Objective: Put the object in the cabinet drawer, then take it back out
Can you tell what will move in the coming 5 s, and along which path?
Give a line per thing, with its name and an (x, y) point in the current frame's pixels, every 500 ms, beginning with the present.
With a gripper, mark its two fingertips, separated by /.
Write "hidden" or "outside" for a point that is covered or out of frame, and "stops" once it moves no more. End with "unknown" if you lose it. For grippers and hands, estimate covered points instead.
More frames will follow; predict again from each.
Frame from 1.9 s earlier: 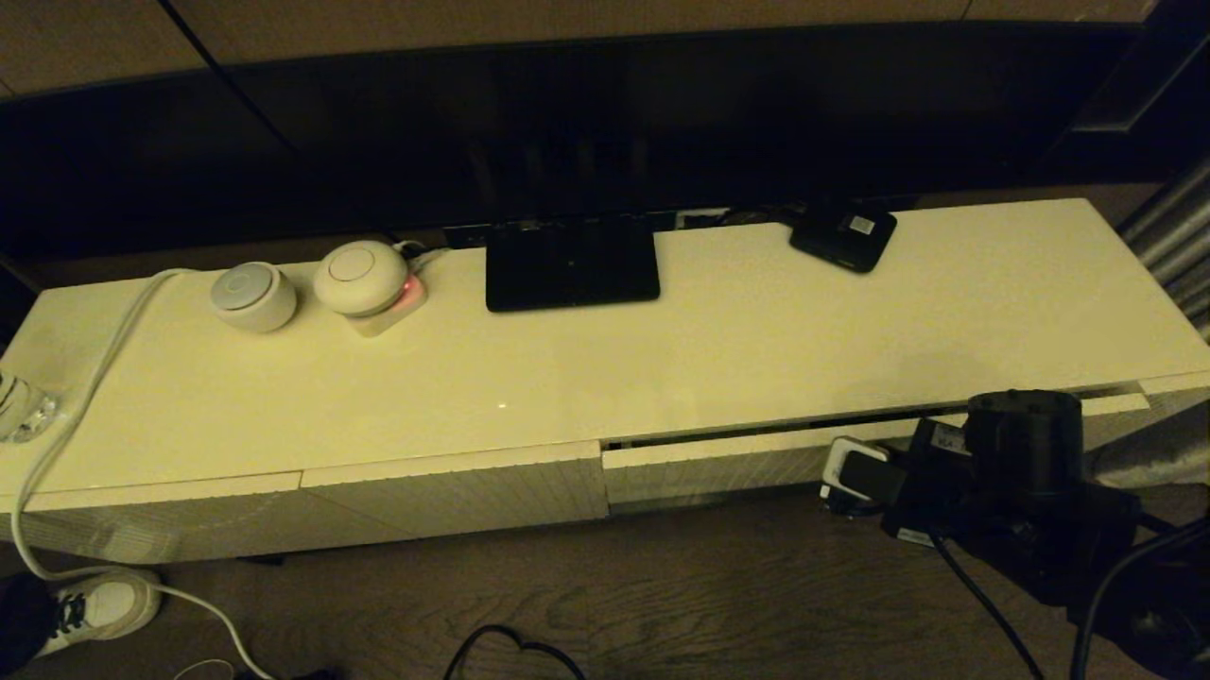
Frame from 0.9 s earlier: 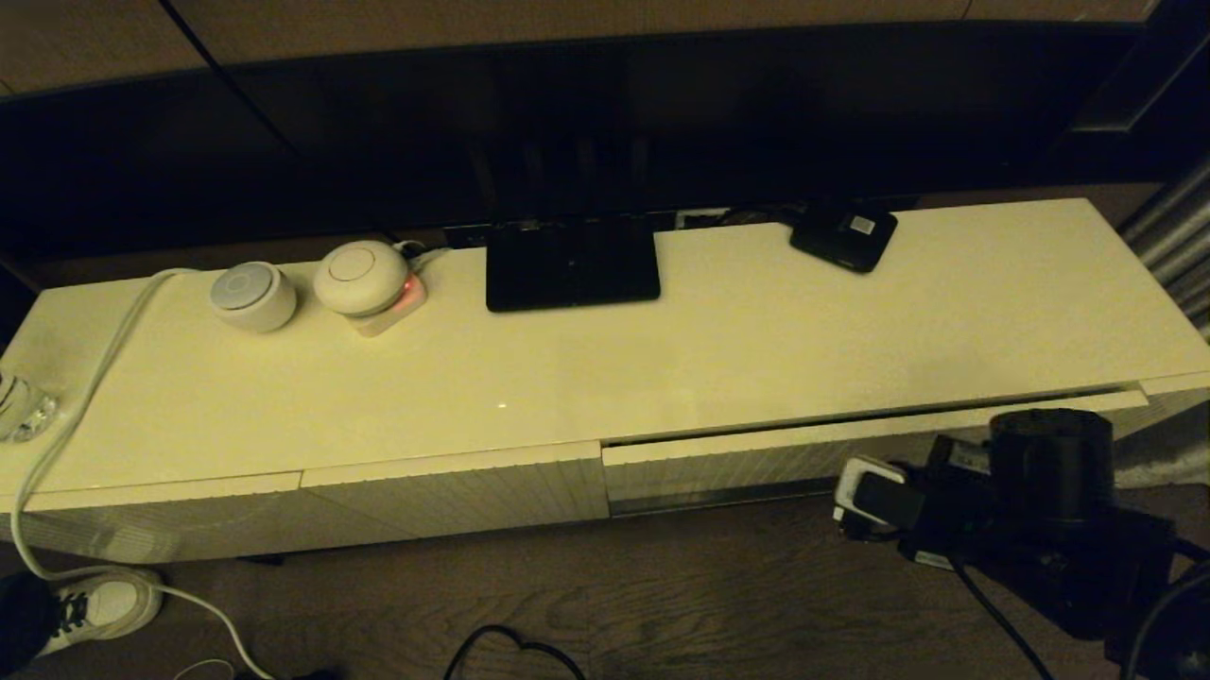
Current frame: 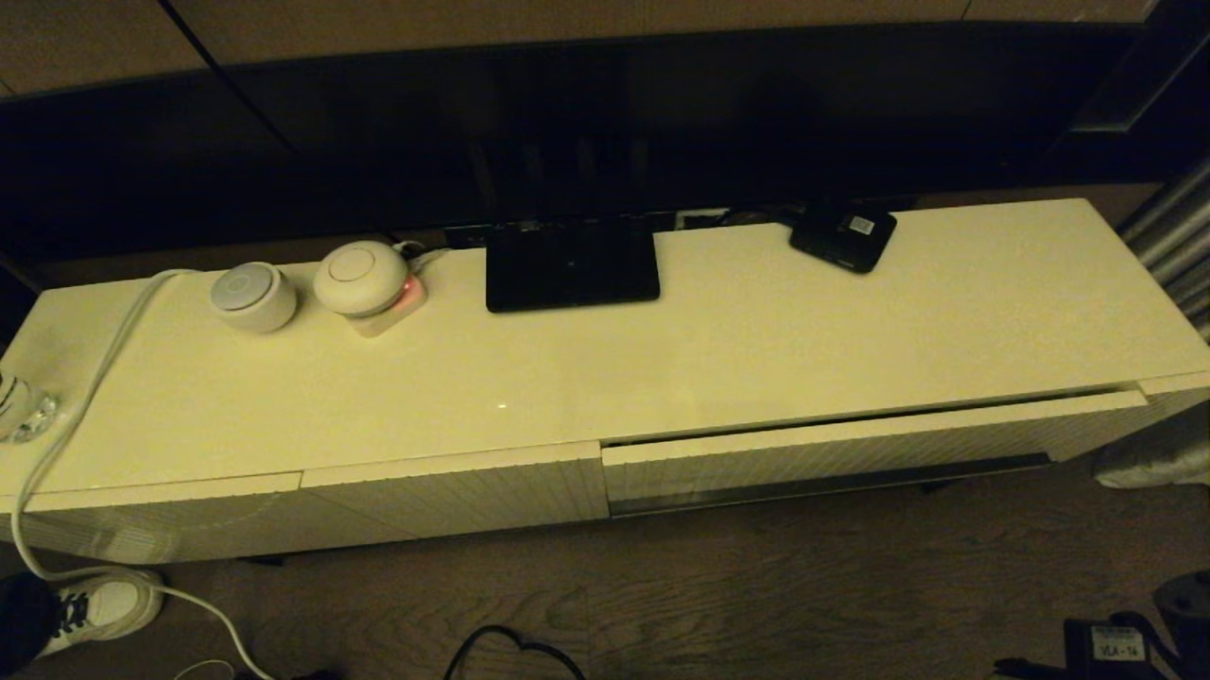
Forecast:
robot's right gripper: (1001, 670)/(1001, 667) outside/(970, 663) outside/(881, 594) (892, 654)/(863, 552) (885, 623)/(860, 525) (875, 608)/(853, 514) (868, 592)/(849, 502) (858, 574)/(843, 487) (853, 569)/(838, 484) (854, 566)/(842, 482) (863, 593)/(847, 506)

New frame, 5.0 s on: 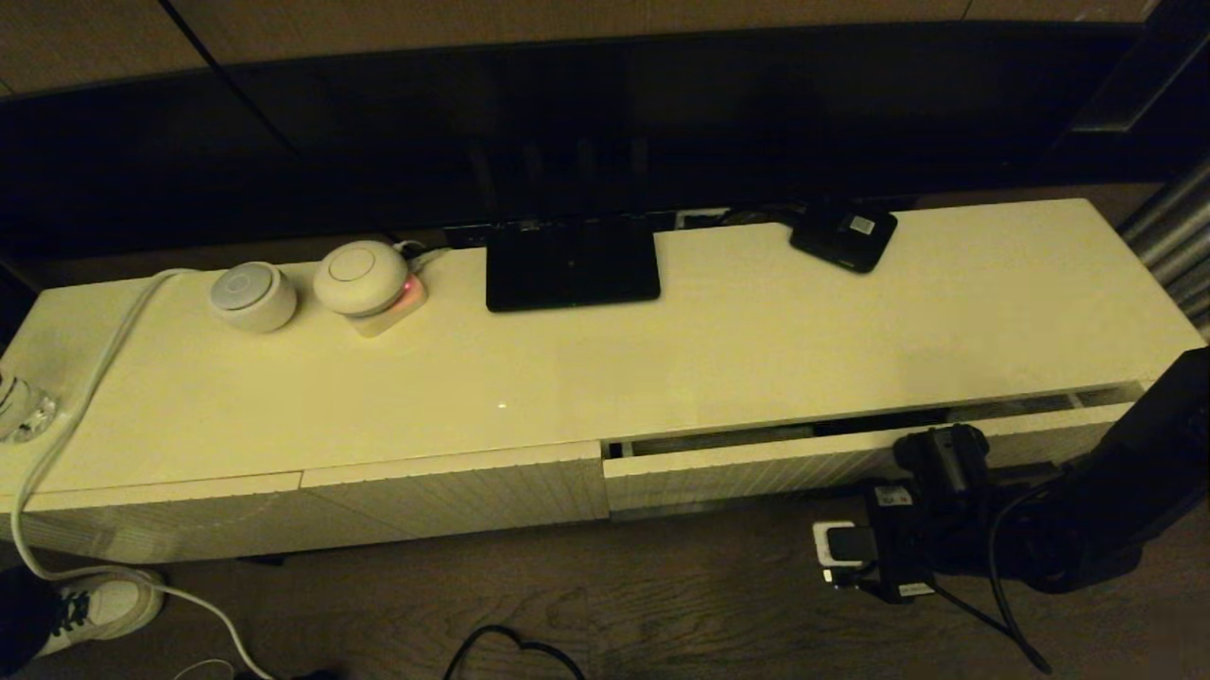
white cabinet drawer: (841, 400) (854, 437) (861, 456) stops
black folding umbrella: (851, 393) (863, 429) (871, 450) stops
robot's right gripper: (863, 593)/(847, 506) (889, 653)/(863, 556) (904, 663)/(877, 561) (950, 676)/(928, 596) outside (1103, 645)/(1104, 642) (997, 567)/(999, 568) (933, 498)/(935, 499) (916, 495)/(918, 495) (905, 503)/(907, 503) (919, 482)/(921, 482)

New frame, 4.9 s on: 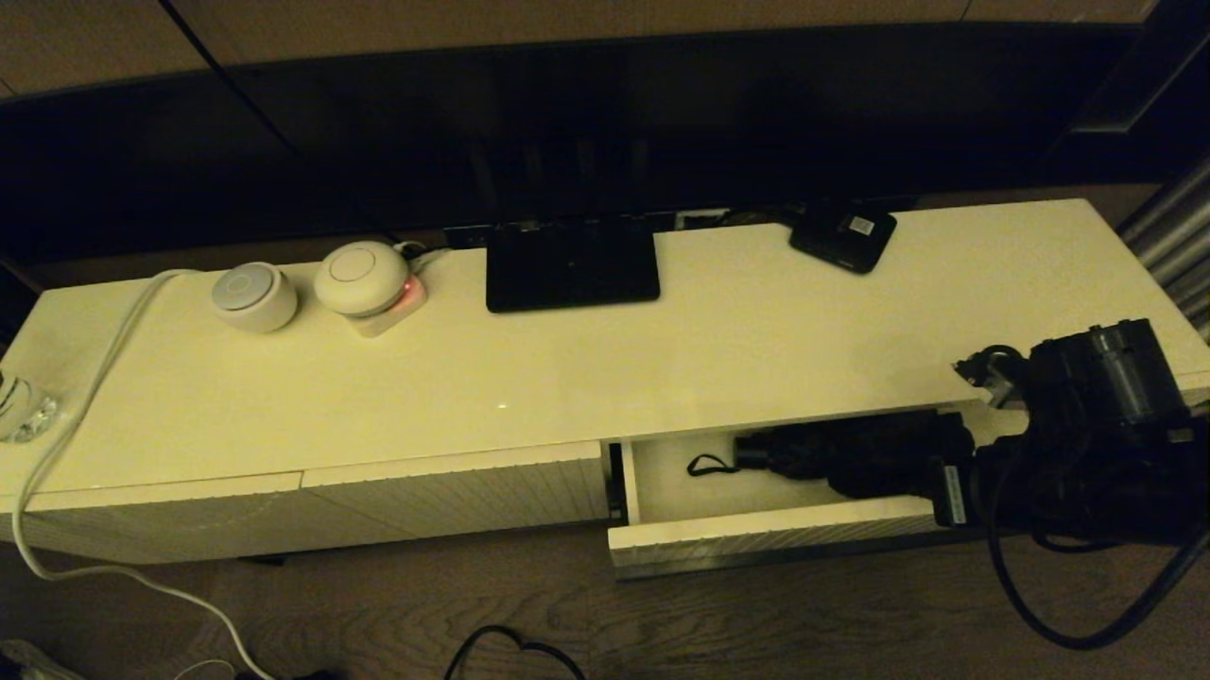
white cabinet drawer: (860, 451) (860, 451) (860, 453) (862, 459) (868, 476) (881, 512) (894, 548) stops
black folding umbrella: (870, 446) (870, 446) (870, 446) (872, 451) (879, 468) (892, 505) (906, 542) stops
robot's right gripper: (914, 490)/(915, 491) (919, 478)/(921, 478) (912, 461)/(914, 461) (906, 505)/(908, 505) (909, 528)/(911, 527) (931, 575)/(933, 574) (968, 653)/(970, 652) (963, 643)/(965, 643) (986, 609)/(988, 608) (1007, 570)/(1007, 568) (990, 575)/(989, 572)

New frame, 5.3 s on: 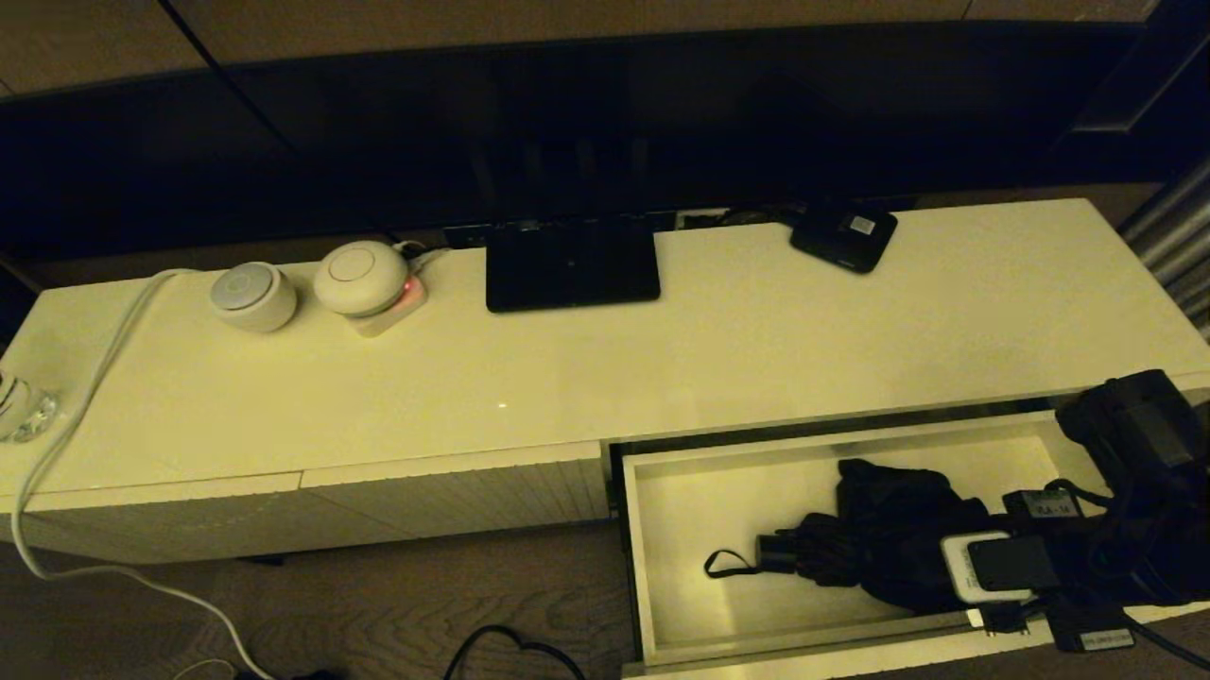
black folding umbrella: (906, 542) (906, 542) (906, 542) (906, 542) (906, 542) (906, 543) (907, 546) (923, 521) (941, 439) (937, 345) (908, 308)
robot's right gripper: (983, 582)/(982, 579) (975, 593)/(956, 537) (970, 598)/(940, 508) (958, 603)/(925, 507) (949, 619)/(917, 521) (940, 617)/(915, 542) (926, 569)/(925, 566) (955, 541)/(954, 537) (1009, 483)/(1009, 479) (985, 361)/(986, 357) (929, 329)/(930, 325)

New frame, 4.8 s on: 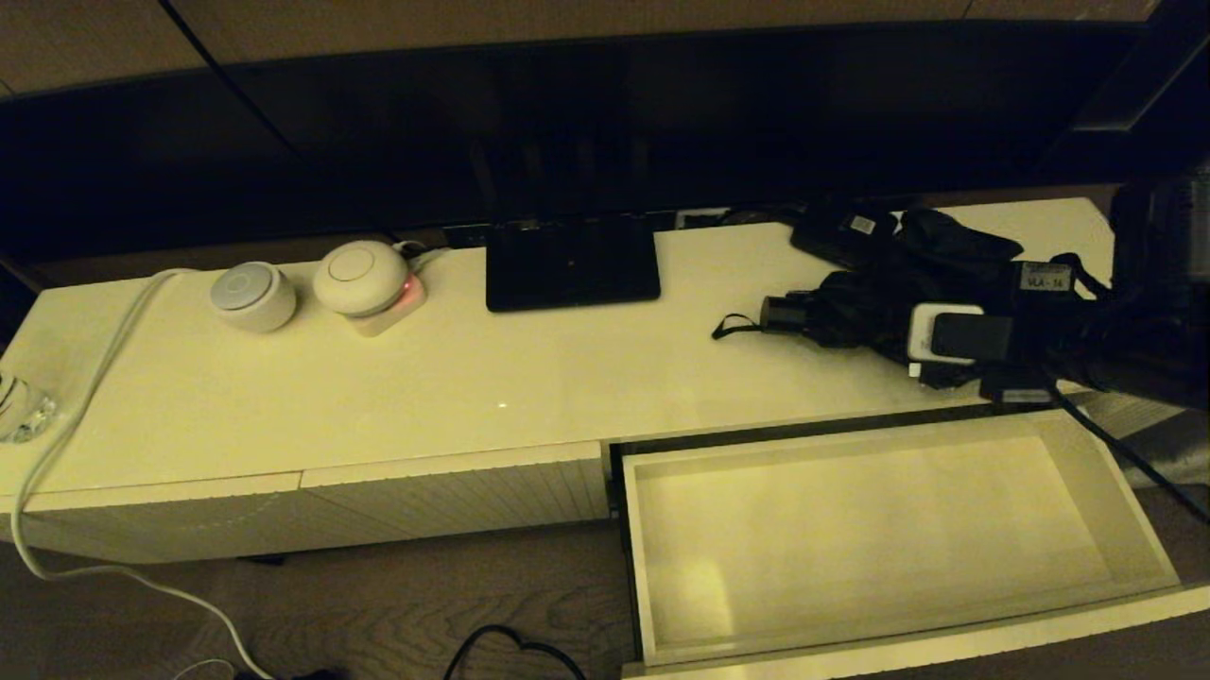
white cabinet drawer: (894, 548) (894, 548) (894, 548) (894, 548) (894, 548) (894, 548) (885, 525) (866, 472) (842, 404) (836, 384) (836, 383)
robot's right gripper: (946, 327)/(947, 323) (919, 357)/(924, 318) (954, 357)/(964, 272) (1025, 530)/(1013, 445) (998, 637)/(998, 635) outside (934, 647)/(934, 645) (890, 555)/(890, 553) (876, 465)/(876, 463) (861, 437)/(862, 435) (940, 492)/(940, 490)

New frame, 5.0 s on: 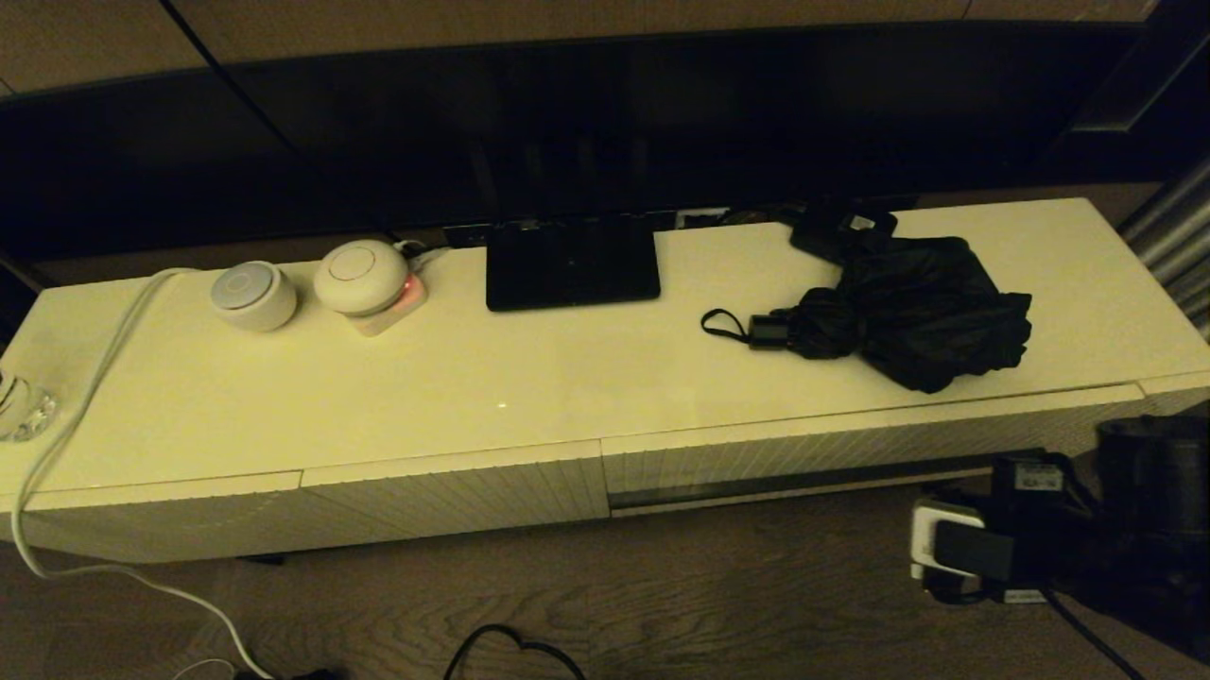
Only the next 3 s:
robot's right gripper: (940, 492)/(940, 490) (1182, 543)/(1184, 541) outside outside outside outside outside

